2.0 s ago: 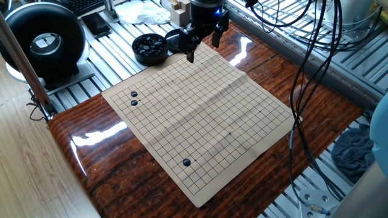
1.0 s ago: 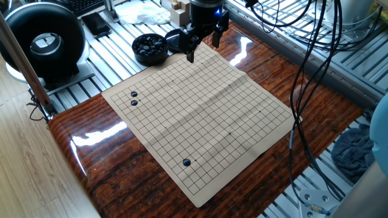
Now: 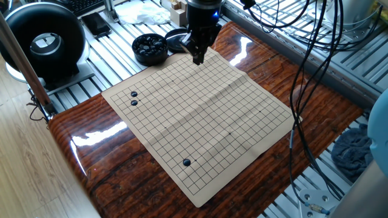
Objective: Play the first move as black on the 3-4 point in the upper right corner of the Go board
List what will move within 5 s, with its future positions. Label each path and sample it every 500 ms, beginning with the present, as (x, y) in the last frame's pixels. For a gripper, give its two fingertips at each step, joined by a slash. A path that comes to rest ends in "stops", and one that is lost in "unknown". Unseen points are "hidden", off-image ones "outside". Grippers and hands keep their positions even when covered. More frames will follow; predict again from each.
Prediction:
gripper: (197, 63)/(198, 62) (198, 61)/(199, 60) (189, 62)/(190, 61) (194, 62)/(194, 62) (194, 64)/(195, 63) (192, 63)/(193, 63) (191, 62)/(191, 62) (185, 60)/(185, 60) (186, 53)/(187, 53) (180, 40)/(181, 39) (171, 32)/(172, 31)

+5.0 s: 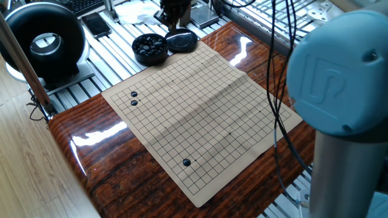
gripper: (171, 32)/(172, 31) (172, 37)/(172, 37) (169, 39)/(170, 39) (162, 31)/(163, 31) (152, 25)/(154, 24) (140, 28)/(145, 26) (139, 30)/(146, 27) (141, 38)/(149, 36) (143, 44)/(150, 41) (138, 40)/(146, 38) (140, 43)/(147, 40)

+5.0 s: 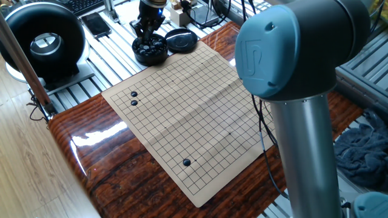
gripper: (139, 42)/(147, 40) (140, 47)/(147, 45) (139, 49)/(146, 47) (139, 47)/(146, 45) (139, 48)/(146, 46) (141, 51)/(148, 49) (140, 52)/(146, 49) (138, 50)/(144, 48) (141, 49)/(146, 47) stops

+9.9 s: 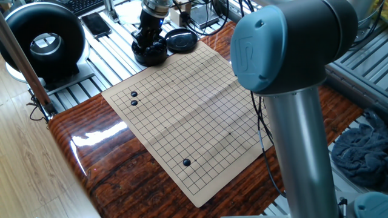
black Go stone: (144, 50) (145, 50) (147, 48) (149, 44) (153, 40) (160, 42) (166, 47) (169, 49) (172, 50) (176, 55) (174, 66)
gripper: (139, 52)/(142, 51) (141, 51)/(141, 51) (144, 50)/(144, 50) (147, 45)/(147, 45) (151, 42)/(151, 42) (157, 39)/(158, 39) (164, 47)/(164, 47) (167, 54)/(168, 53) (172, 51)/(172, 51) (174, 53)/(174, 53) (174, 66)/(175, 66)

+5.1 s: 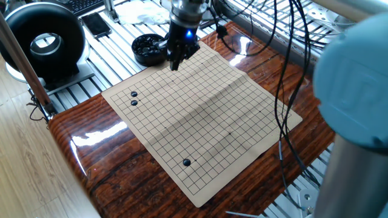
black Go stone: (174, 68) (171, 77) (176, 80) (177, 86) (175, 97) (179, 105) (185, 103) (187, 102) (185, 111) (186, 121) (189, 123)
gripper: (173, 69)/(173, 69) (169, 77)/(169, 77) (176, 80)/(177, 80) (176, 86)/(176, 86) (174, 98)/(174, 98) (177, 105)/(178, 105) (184, 104)/(184, 104) (186, 100)/(186, 100) (184, 110)/(185, 110) (185, 120)/(185, 120) (188, 123)/(188, 123)

